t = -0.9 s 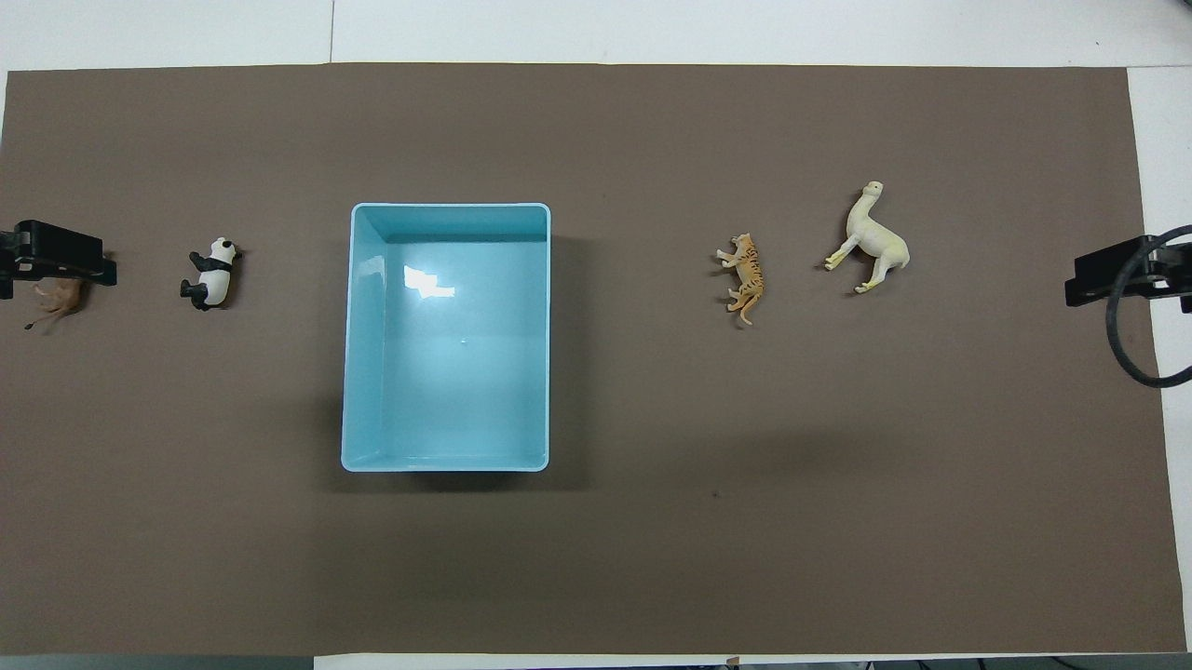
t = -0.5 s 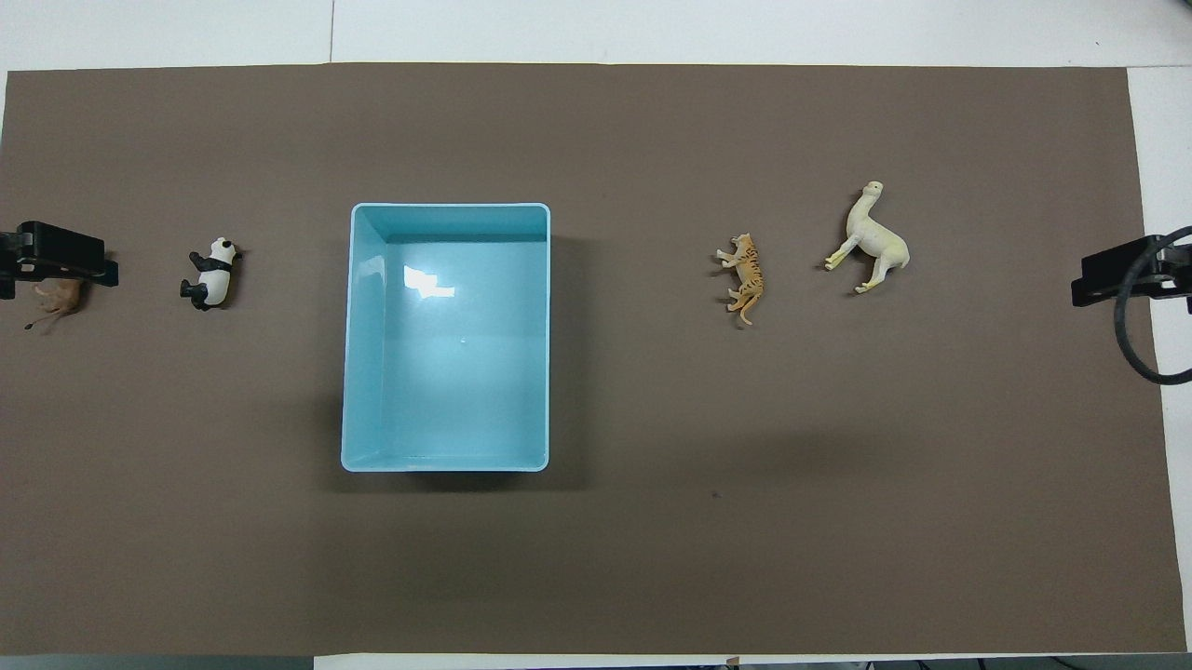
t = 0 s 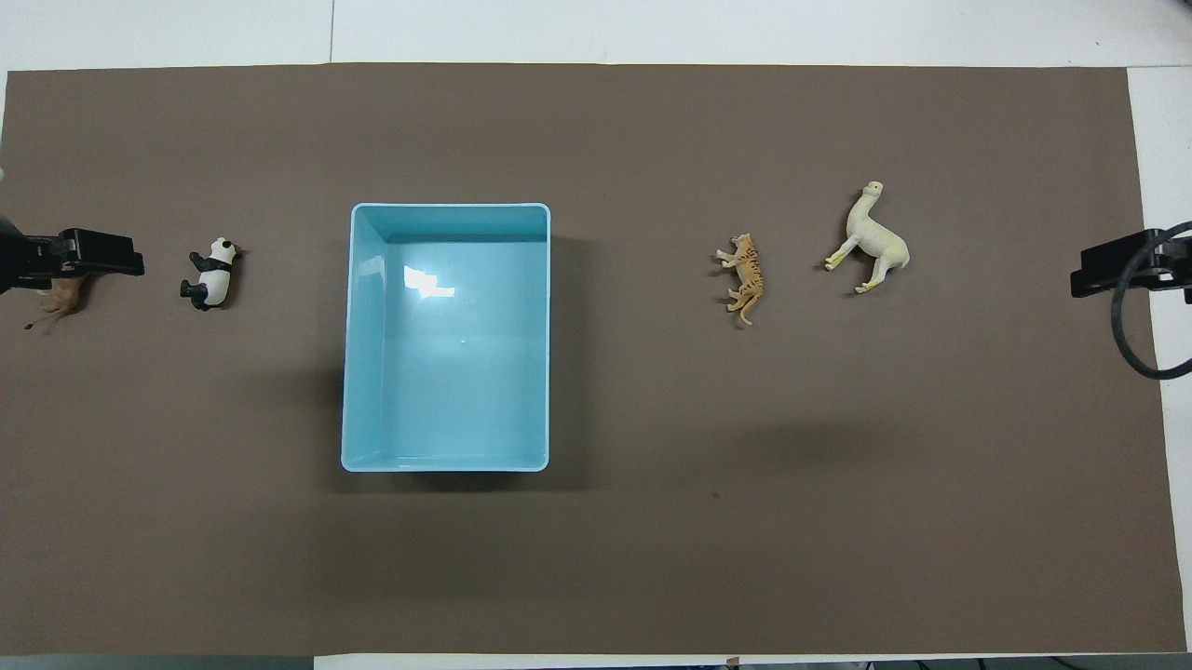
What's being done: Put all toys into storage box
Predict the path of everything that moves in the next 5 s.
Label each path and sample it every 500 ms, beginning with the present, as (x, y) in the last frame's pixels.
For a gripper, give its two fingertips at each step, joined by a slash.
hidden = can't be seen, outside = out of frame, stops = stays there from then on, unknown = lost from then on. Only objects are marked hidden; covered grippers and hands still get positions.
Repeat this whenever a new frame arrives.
black and white toy panda: (212, 274) (212, 274) (212, 274) (212, 274) (211, 267) (218, 231) (400, 289) (473, 313) (473, 313) hidden (473, 313)
cream toy llama: (872, 238) (872, 238) (872, 238) (872, 238) (872, 238) (872, 238) (869, 234) (838, 214) (685, 233) hidden (473, 387)
robot's left gripper: (130, 262)/(42, 276) (194, 246)/(120, 251) (233, 265)/(167, 266) (243, 277)/(179, 275) (236, 278)/(200, 277) (222, 242)/(192, 245) (437, 280)/(401, 290) (362, 247)/(285, 267) (76, 244)/outside (79, 279)/(9, 260) (106, 288)/(37, 269)
robot's right gripper: (1189, 293)/(1082, 286) (1068, 238)/(983, 254) (970, 219)/(905, 253) (917, 213)/(861, 250) (907, 220)/(853, 255) (899, 226)/(849, 258) (882, 233)/(858, 249) (890, 200)/(864, 215) (665, 240)/(626, 249) (465, 349)/(430, 357) (490, 361)/(423, 369)

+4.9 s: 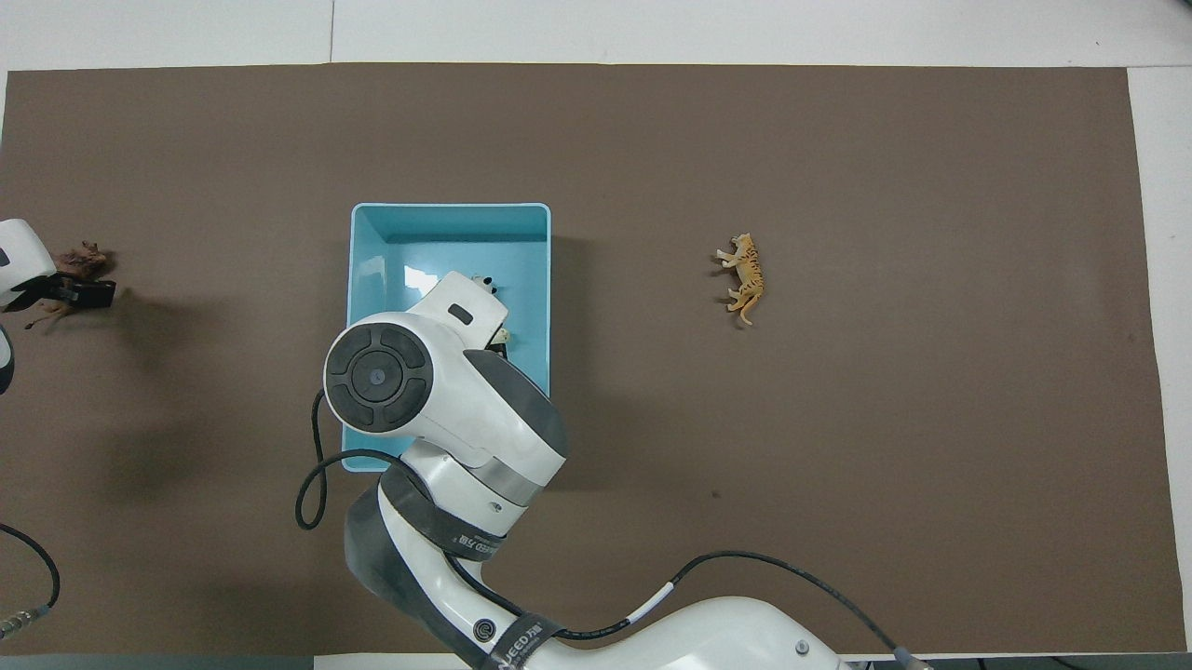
brown toy lion: (65, 285) (84, 281) (86, 263) (228, 229) (409, 302) (429, 309) (425, 307) (425, 307) hidden (425, 307) (425, 307)
orange toy tiger: (745, 277) (745, 277) hidden (745, 277) (758, 282) (758, 285) (756, 287) hidden hidden (505, 348) (505, 348)
robot's left gripper: (101, 285)/(32, 265) (117, 290)/(57, 271) (99, 273)/(72, 266) (244, 217)/(215, 222) (407, 282)/(360, 296) (263, 254)/(175, 282) (155, 285)/(52, 303) (140, 324)/(36, 337) (137, 299)/(33, 311) (136, 297)/(33, 306) (149, 298)/(46, 305)
robot's right gripper: (475, 353)/(423, 361) (571, 299)/(490, 298) (758, 196)/(685, 202) (775, 226)/(710, 233) (778, 243)/(715, 249) (761, 252)/(718, 255) (708, 264)/(669, 264) (496, 300)/(450, 300) (515, 314)/(439, 308) (757, 172)/(664, 156) (1003, 155)/(906, 159)

